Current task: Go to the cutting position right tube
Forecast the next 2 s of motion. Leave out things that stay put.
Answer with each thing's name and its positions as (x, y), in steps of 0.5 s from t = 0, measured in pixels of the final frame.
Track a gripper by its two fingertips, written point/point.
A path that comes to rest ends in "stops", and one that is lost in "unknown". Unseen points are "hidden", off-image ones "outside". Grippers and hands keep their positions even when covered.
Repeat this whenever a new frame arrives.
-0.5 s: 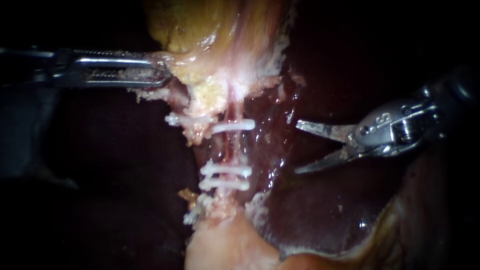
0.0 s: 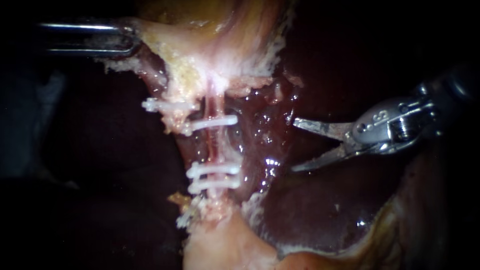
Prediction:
pink tube with white clips: (215, 144) (215, 144) (213, 144) (208, 147) (203, 151)
right gripper: (293, 121)/(290, 169) (246, 124)/(240, 169) (209, 133)/(199, 172) (181, 136)/(177, 175) (161, 139)/(159, 179)

